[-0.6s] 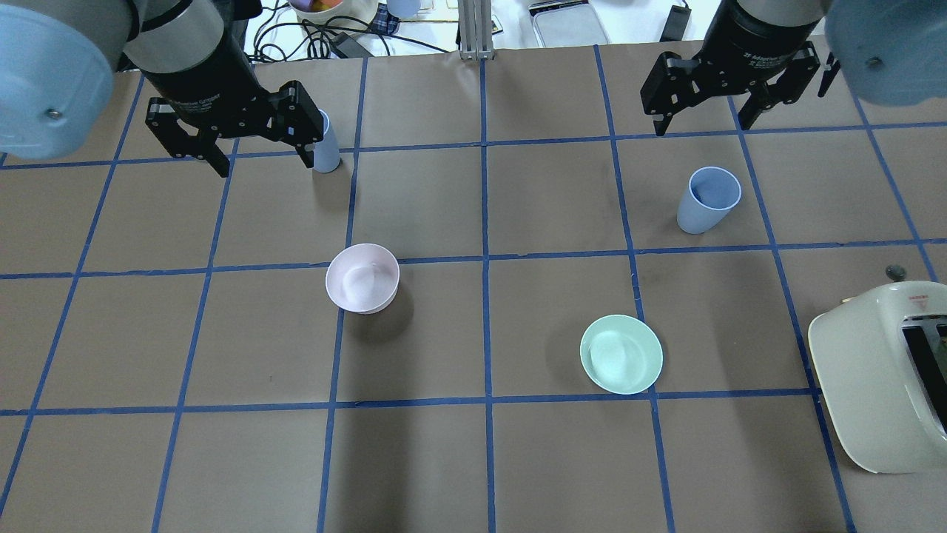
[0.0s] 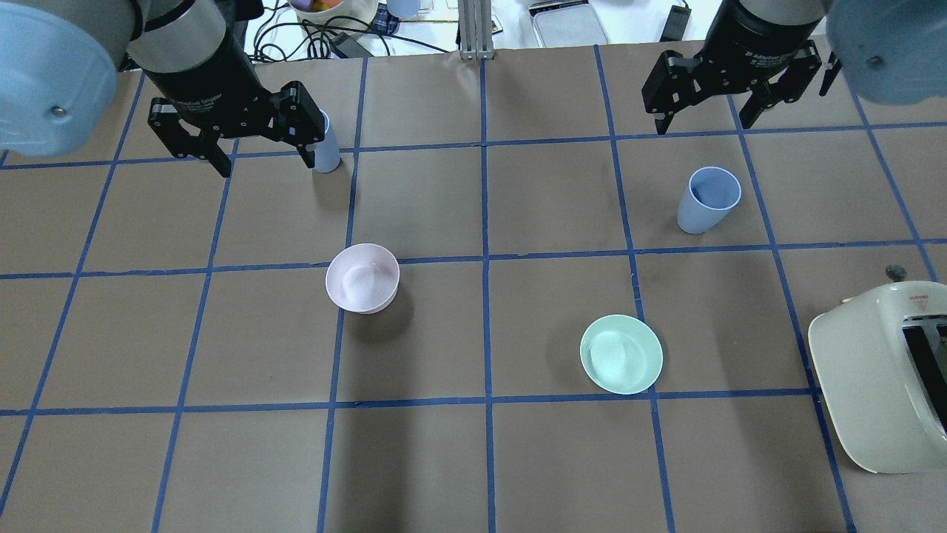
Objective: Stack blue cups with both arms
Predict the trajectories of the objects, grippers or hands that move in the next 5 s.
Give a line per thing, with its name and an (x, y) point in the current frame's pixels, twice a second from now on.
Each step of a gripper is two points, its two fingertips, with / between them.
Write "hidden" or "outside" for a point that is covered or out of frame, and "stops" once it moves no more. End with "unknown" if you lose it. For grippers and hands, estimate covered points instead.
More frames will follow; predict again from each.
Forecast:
blue cup: (314, 141) (314, 141) (314, 141) (314, 141) (313, 136) (338, 139) (399, 155) (461, 171) (487, 178) stops
robot's left gripper: (233, 171)/(309, 161) (259, 132)/(327, 124) (304, 95)/(358, 91) (314, 118)/(353, 117) (332, 125)/(335, 125) (365, 111)/(367, 111) (471, 133)/(473, 133) (491, 159)/(503, 156) (462, 156)/(511, 147) (380, 137)/(450, 130) (290, 173)/(358, 164)
robot's right gripper: (660, 127)/(738, 123) (661, 127)/(739, 123) (661, 127)/(739, 123) (661, 126)/(738, 122) (678, 126)/(755, 125) (733, 126)/(807, 130) (753, 134)/(818, 139) (733, 159)/(793, 164) (721, 183)/(775, 188) (718, 188)/(757, 192) (726, 187)/(733, 188)

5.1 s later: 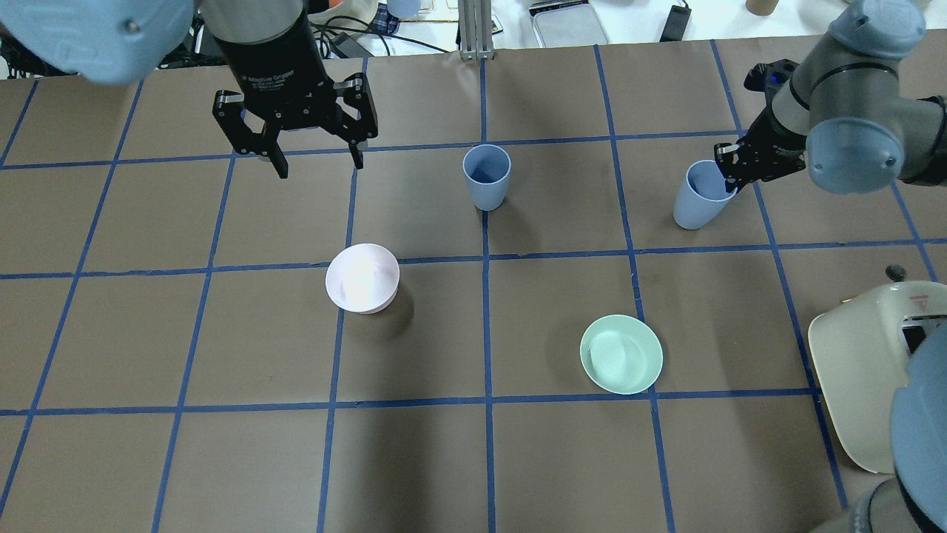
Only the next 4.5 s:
blue cup: (704, 194) (647, 165) (589, 142) (529, 137) (486, 136) (487, 145) (488, 154) stops
robot's left gripper: (283, 179)/(350, 170) (252, 193)/(328, 183) (243, 194)/(320, 184) stops
robot's right gripper: (729, 182)/(731, 182) (681, 154)/(684, 154) (588, 121)/(591, 122) (518, 118)/(520, 119) (509, 127)/(512, 127) (508, 138)/(510, 138) (496, 135)/(523, 139) (559, 84)/(622, 90) (651, 116)/(729, 113) (656, 123)/(733, 116)

